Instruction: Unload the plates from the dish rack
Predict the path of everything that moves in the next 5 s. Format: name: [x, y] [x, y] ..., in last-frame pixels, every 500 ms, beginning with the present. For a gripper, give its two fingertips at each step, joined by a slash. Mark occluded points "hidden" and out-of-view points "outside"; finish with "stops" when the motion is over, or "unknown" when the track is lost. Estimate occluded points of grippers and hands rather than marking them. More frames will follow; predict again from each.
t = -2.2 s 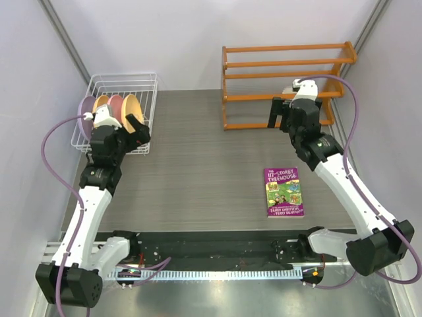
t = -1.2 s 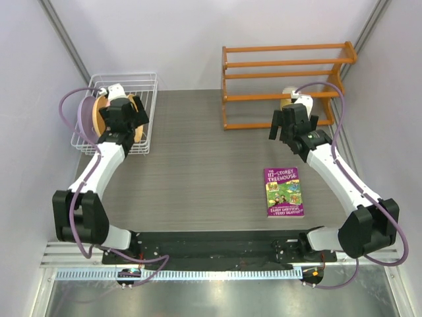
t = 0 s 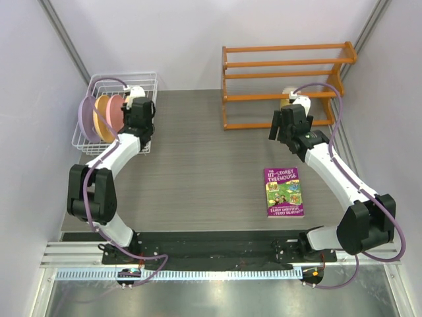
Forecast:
yellow plate: [134, 118] [142, 106] [171, 113] [202, 142] [213, 143] [220, 153] [226, 166] stops
robot's left gripper: [125, 120]/[127, 119] [126, 106]/[128, 105] [146, 111]/[147, 111] [181, 141]/[181, 141] [189, 143]/[190, 142] [157, 141]/[180, 135] [127, 134]/[151, 128] [113, 127]/[136, 121] [104, 119]/[125, 114] [102, 119]/[117, 115] [107, 118]/[108, 118]
robot's right gripper: [276, 132]/[296, 136] [274, 133]/[294, 136] [257, 132]/[275, 135] [235, 142]/[248, 145] [233, 148]/[233, 148] [242, 158]/[243, 158] [247, 169]/[248, 169] [251, 157]/[264, 159] [253, 155]/[266, 157] stops

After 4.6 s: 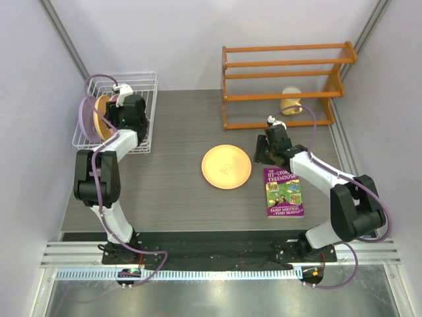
pink plate: [117, 118] [114, 115] [115, 107] [136, 104] [199, 136] [208, 148] [217, 155] [225, 162] [224, 164] stops
robot's left gripper: [104, 118]/[114, 116] [107, 119]/[108, 119] [96, 107]/[96, 107] [126, 102]/[127, 102] [176, 138]/[176, 138] [185, 150]/[186, 150] [162, 149]/[182, 144] [126, 151]/[150, 143] [118, 149]/[144, 142] [90, 127]/[113, 119] [90, 120]/[111, 115]
robot's right gripper: [255, 157]/[265, 159] [255, 158]/[265, 159] [255, 158]/[265, 159] [253, 148]/[263, 149] [235, 136]/[245, 137] [231, 143]/[232, 143] [242, 149]/[242, 149] [247, 159]/[248, 159] [239, 157]/[252, 157] [248, 146]/[265, 147] [251, 150]/[267, 151]

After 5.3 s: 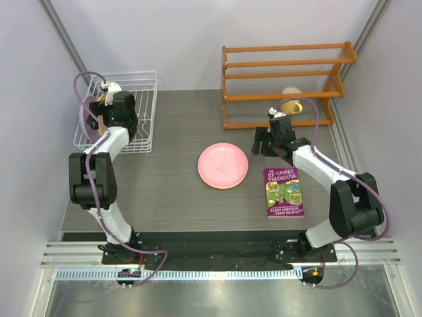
yellow plate: [106, 118] [105, 118] [101, 117] [101, 110] [117, 100] [174, 121] [198, 136] [204, 141] [210, 146] [220, 147] [222, 158]
robot's left gripper: [88, 121]/[108, 116] [91, 122]/[97, 120] [93, 124]/[93, 124] [91, 116]/[92, 116] [100, 101]/[100, 101] [150, 128]/[150, 128] [176, 144]/[176, 144] [181, 147]/[181, 147] [185, 152]/[188, 151] [151, 147]/[170, 143] [120, 148]/[145, 141]
robot's right gripper: [253, 150]/[268, 151] [252, 150]/[267, 151] [254, 150]/[268, 152] [254, 150]/[268, 152] [255, 145]/[269, 146] [243, 135]/[256, 136] [227, 144]/[240, 144] [226, 142]/[237, 141] [230, 144]/[231, 144] [241, 145]/[243, 145] [241, 156]/[242, 156]

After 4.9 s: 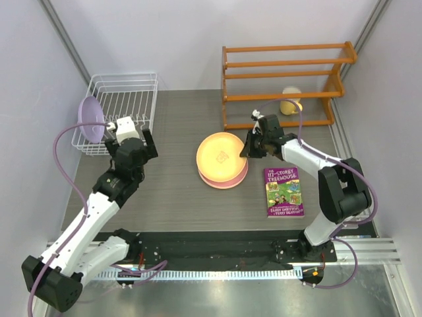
purple plate: [91, 120] [91, 120] [91, 120] [91, 120] hidden hidden [96, 101] [102, 90] [170, 127] [197, 134] [202, 139]
robot's left gripper: [124, 147]/[148, 141] [105, 138]/[130, 130] [67, 124]/[90, 112] [65, 115]/[84, 105] [72, 119]/[86, 113] [80, 119]/[81, 119] [86, 108]/[87, 108] [79, 99]/[80, 99] [153, 135]/[154, 135] [180, 143]/[181, 143] [185, 148]/[185, 148]
robot's right gripper: [241, 155]/[242, 155] [236, 156]/[246, 157] [247, 151]/[265, 152] [247, 153]/[264, 154] [248, 152]/[264, 152] [248, 152]/[263, 153] [249, 153]/[264, 154] [252, 146]/[268, 146] [237, 135]/[252, 135] [221, 137]/[234, 137] [225, 142]/[226, 142]

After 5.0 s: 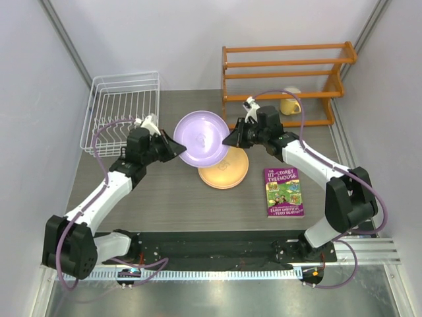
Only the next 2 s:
purple plate: [202, 139] [216, 142] [224, 155] [224, 162] [224, 162]
robot's left gripper: [185, 148]/[185, 148] [163, 149]/[178, 144] [140, 150]/[157, 145] [138, 152]/[156, 147] [139, 153]/[162, 147]
robot's right gripper: [225, 142]/[226, 142] [238, 145]/[239, 145] [245, 158]/[246, 159] [241, 162]/[252, 163] [255, 146]/[278, 147]

